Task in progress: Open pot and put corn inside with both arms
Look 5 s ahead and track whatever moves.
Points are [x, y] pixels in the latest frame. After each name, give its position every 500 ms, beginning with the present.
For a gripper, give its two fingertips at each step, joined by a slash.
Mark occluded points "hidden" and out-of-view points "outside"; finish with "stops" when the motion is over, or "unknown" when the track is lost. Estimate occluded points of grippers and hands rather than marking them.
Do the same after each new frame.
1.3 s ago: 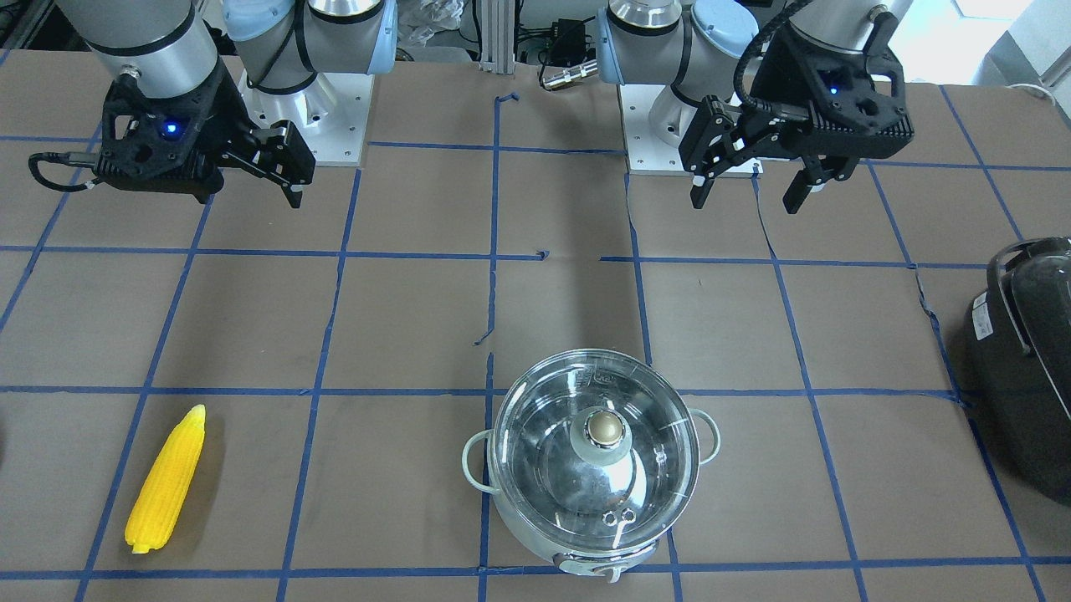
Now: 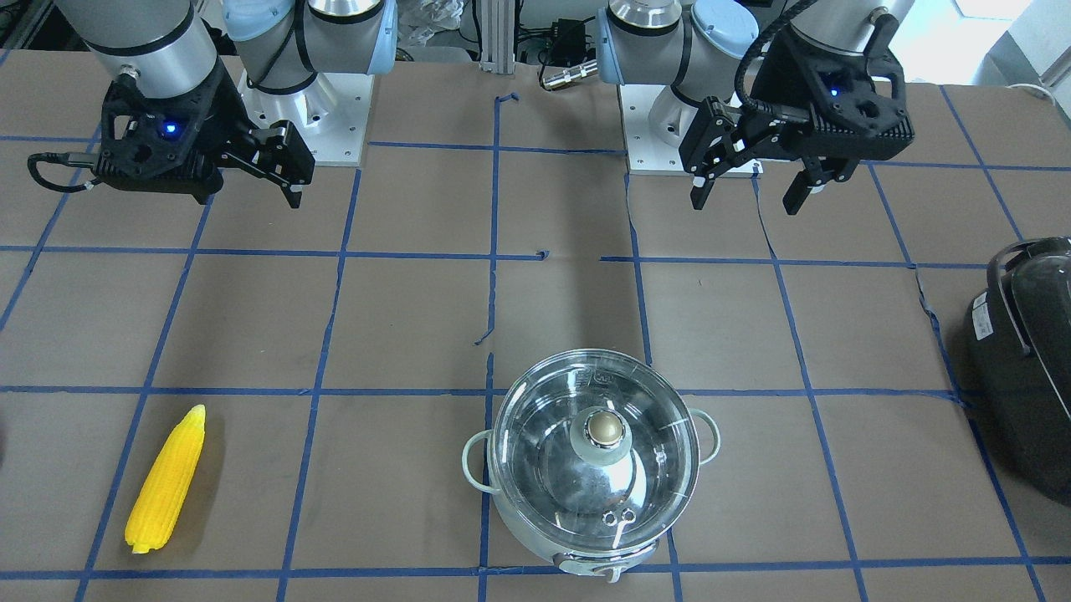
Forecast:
robot's left gripper: [782, 211]/[698, 207] [782, 211]/[698, 207] [782, 212]/[698, 207] [784, 212]/[699, 208] [784, 211]/[699, 207] [785, 211]/[701, 206] [784, 212]/[699, 208] [747, 274]/[665, 273] [687, 369]/[603, 378] [657, 430]/[578, 442] [636, 443]/[564, 452]
robot's right gripper: [295, 202]/[211, 199] [295, 202]/[211, 199] [295, 203]/[212, 199] [296, 204]/[213, 200] [295, 205]/[212, 201] [293, 205]/[210, 201] [292, 206]/[209, 201] [242, 271]/[163, 259] [202, 394]/[131, 372] [193, 454]/[128, 430] [180, 485]/[119, 462]

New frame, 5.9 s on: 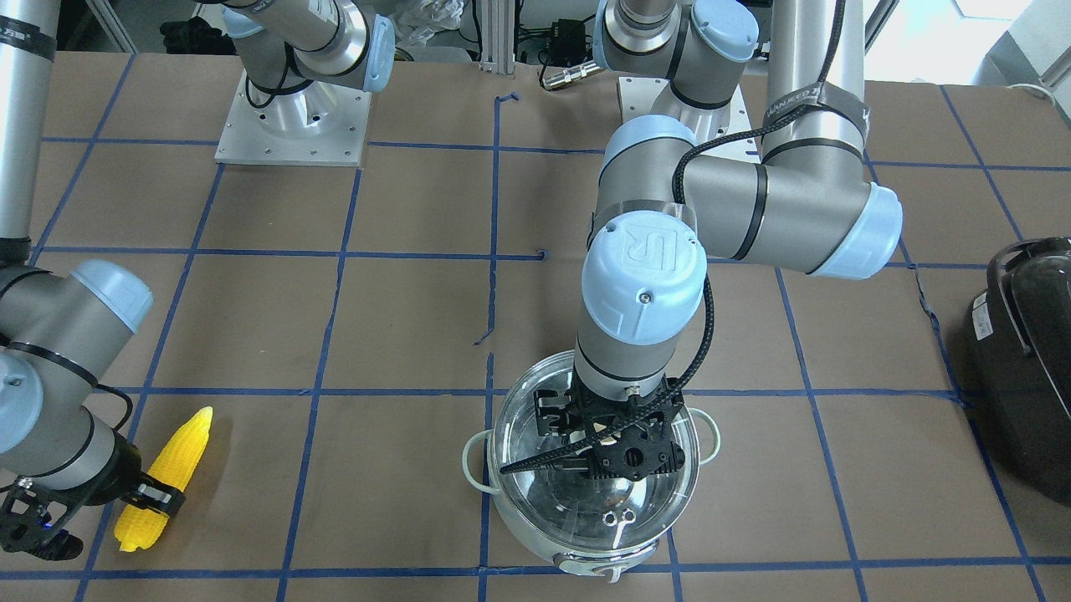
yellow corn cob: [164, 480] [173, 473] [185, 466] [261, 458] [338, 450] [427, 447] [525, 448] [571, 453] [580, 461] stops
glass pot lid with knob: [596, 450] [596, 450] [598, 449] [647, 441] [696, 432] [747, 410] [800, 377] [828, 362] [838, 362] [839, 368] [821, 386]
robot's left gripper: [630, 430]/[566, 436] [626, 430]/[574, 436] [622, 431]/[582, 436] [640, 426]/[598, 431] [705, 418]/[662, 421] [792, 383]/[747, 383] [849, 344]/[804, 344] [878, 338]/[834, 337] [886, 337]/[844, 337] [887, 358]/[848, 357] [854, 380]/[820, 380]
robot's right gripper: [177, 511]/[138, 495] [160, 504]/[129, 493] [195, 497]/[162, 489] [271, 488]/[242, 483] [340, 481]/[311, 477] [447, 459]/[417, 455] [561, 452]/[530, 451] [604, 460]/[574, 460] [624, 453]/[562, 455] [592, 412]/[511, 414] [440, 357]/[355, 355]

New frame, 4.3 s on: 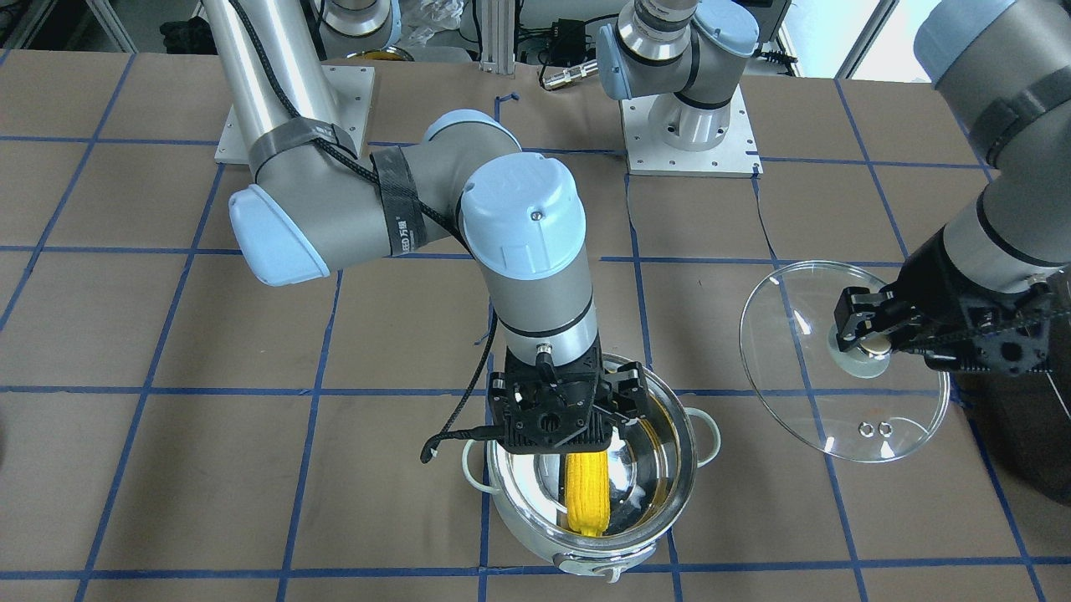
glass pot lid with knob: [845, 361] [828, 379] [810, 397] [804, 408] stops
robot's left gripper: [884, 345]/[843, 344] [871, 378]/[835, 377] [838, 388]/[805, 389] [828, 399]/[796, 399] [837, 400]/[805, 400] [845, 399]/[807, 399] [883, 375]/[817, 373] [884, 306]/[804, 304] [828, 244]/[746, 241] [807, 231]/[725, 227] [794, 228]/[713, 223]
robot's right gripper: [619, 431]/[539, 435] [497, 376]/[414, 375] [361, 314]/[276, 307] [296, 246]/[213, 243] [298, 229]/[218, 226] [298, 229]/[219, 222] [287, 232]/[208, 221] stops

